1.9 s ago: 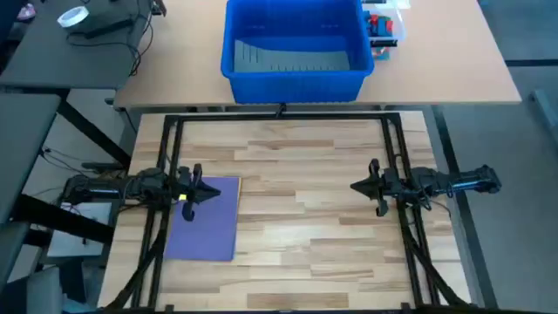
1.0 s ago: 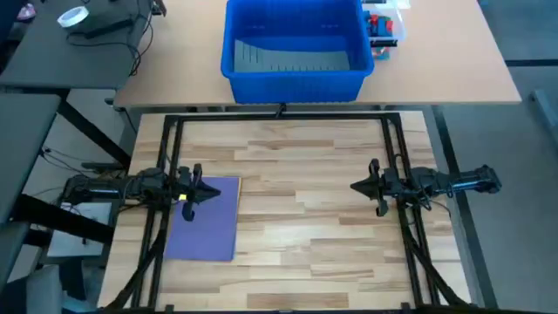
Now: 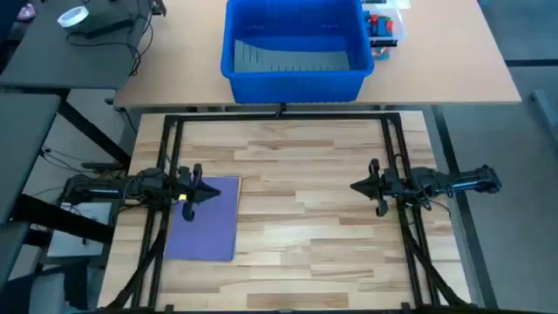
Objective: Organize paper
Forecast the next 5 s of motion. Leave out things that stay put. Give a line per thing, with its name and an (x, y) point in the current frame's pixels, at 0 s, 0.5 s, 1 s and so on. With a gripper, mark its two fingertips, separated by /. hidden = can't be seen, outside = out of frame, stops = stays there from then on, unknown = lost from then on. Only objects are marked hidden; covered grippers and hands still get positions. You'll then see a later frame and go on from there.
first purple paper sheet: (204, 218) (204, 218) (204, 218) (204, 218) (207, 218) (209, 217) (209, 217) (219, 216) (233, 215) stops
first yellow paper sheet: (205, 218) (205, 218) (205, 218) (205, 218) (205, 218) (206, 217) (206, 217) (212, 216) (222, 215) stops
left gripper: (221, 194)/(221, 191) (221, 181)/(221, 178) (221, 167)/(221, 165) (225, 182)/(225, 179) (232, 192)/(233, 189) (232, 193)/(232, 190) (226, 193)/(227, 190) (237, 196)/(238, 194) (235, 193)/(236, 190) (211, 188)/(212, 185) (207, 189)/(208, 186)
right gripper: (350, 185)/(350, 188) (350, 185)/(350, 188) (350, 185)/(350, 188) (350, 184)/(350, 186) (351, 171)/(351, 174) (352, 159)/(351, 162) (350, 159)/(349, 162) (349, 161)/(348, 164) (338, 166)/(338, 169) (307, 177)/(307, 181) (269, 189)/(271, 194)

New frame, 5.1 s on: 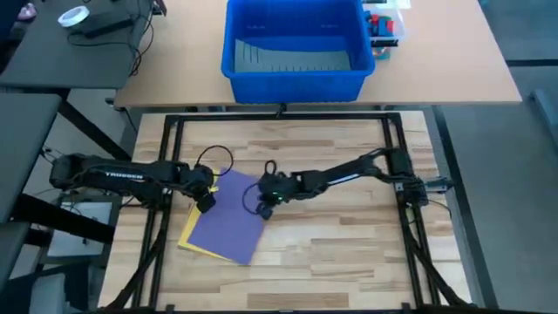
first purple paper sheet: (234, 215) (280, 211) (323, 216) (327, 210) (336, 177) (354, 166) (356, 166) (359, 154) (354, 154) stops
right gripper: (262, 192)/(263, 197) (294, 194)/(295, 196) (296, 188)/(297, 190) (316, 192)/(316, 194) (325, 158)/(326, 160) (342, 147)/(342, 150) (346, 159)/(346, 161) (351, 147)/(351, 150) (349, 148)/(349, 151) (353, 147)/(353, 150) (356, 146)/(356, 149)

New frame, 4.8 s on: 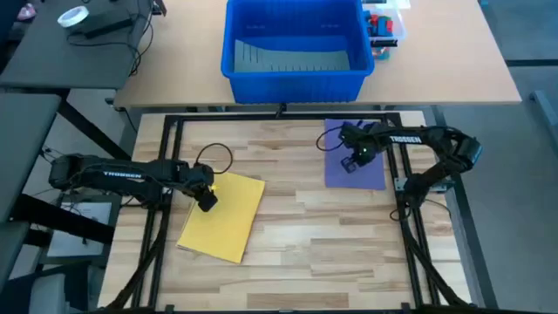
first yellow paper sheet: (221, 215) (221, 215) (221, 215) (221, 215) (221, 215) (222, 215) (227, 216) (252, 221) (304, 228) (357, 236) (361, 241)
left gripper: (208, 188)/(208, 186) (208, 188)/(208, 186) (208, 189)/(208, 187) (212, 193)/(212, 190) (217, 197)/(218, 195) (221, 200)/(221, 197) (221, 200)/(222, 197) (216, 198)/(217, 195) stops
right gripper: (355, 147)/(355, 149) (358, 146)/(358, 148) (358, 144)/(358, 147) (325, 161)/(326, 166) (284, 183)/(286, 190) (258, 197)/(260, 204) (259, 199)/(259, 202) (280, 196)/(281, 198) (327, 205)/(328, 207) (373, 215)/(374, 216) (373, 215)/(375, 217)

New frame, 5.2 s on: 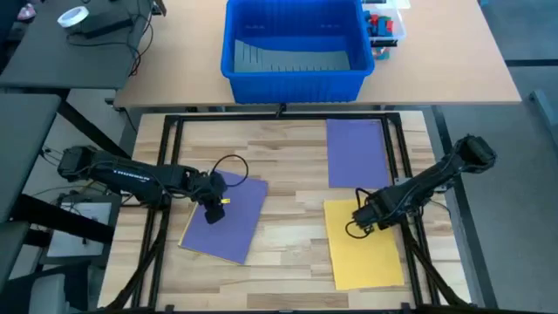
left gripper: (214, 197)/(214, 194) (214, 197)/(214, 194) (212, 198)/(213, 195) (214, 198)/(214, 196) (216, 199)/(216, 196) (221, 201)/(222, 198) (228, 203)/(228, 200) (223, 202)/(224, 200) (224, 202)/(225, 199) stops
right gripper: (373, 215)/(375, 218) (349, 221)/(351, 223) (352, 225)/(354, 228) (333, 219)/(335, 223) (309, 210)/(312, 217) (273, 198)/(276, 207) (263, 198)/(266, 207) (268, 196)/(270, 204) (266, 190)/(269, 199) (265, 187)/(267, 194) (266, 187)/(267, 190)

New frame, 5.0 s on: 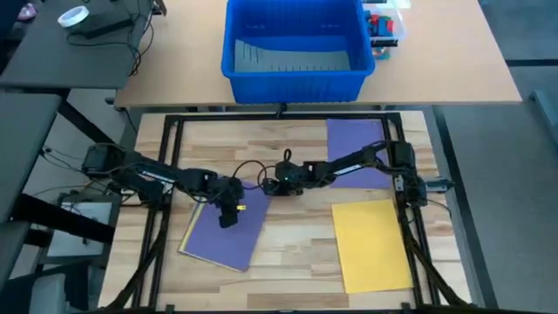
second purple paper sheet: (228, 222) (252, 208) (323, 169) (335, 163) (347, 158) (359, 152) stops
left gripper: (228, 201)/(229, 199) (222, 196)/(223, 194) stops
right gripper: (264, 188)/(265, 191) (287, 170)/(288, 173) (349, 132)/(350, 134) (355, 128)/(355, 131) (360, 125)/(361, 127) (366, 121)/(367, 124) (367, 117)/(367, 125) (363, 118)/(363, 127) (332, 145)/(334, 154) (328, 152)/(331, 160) (331, 153)/(333, 160)

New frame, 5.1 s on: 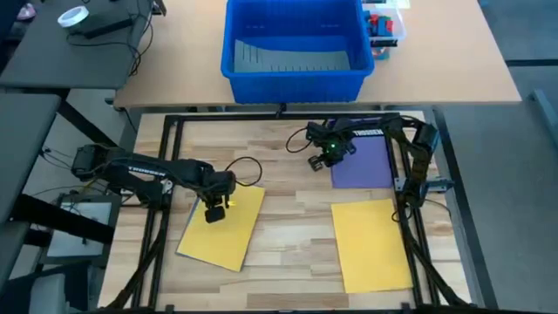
second yellow paper sheet: (221, 222) (221, 222) (222, 222) (237, 225) (273, 231) (310, 238) (356, 245) (372, 244) stops
right gripper: (331, 153)/(333, 160) (298, 158)/(302, 167) (276, 175)/(279, 182) (276, 187)/(277, 192) (306, 190)/(308, 193) (337, 193)/(338, 195) (377, 201)/(378, 203) (389, 201)/(390, 203) (387, 199)/(391, 205) (361, 198)/(366, 206) (319, 201)/(323, 209)

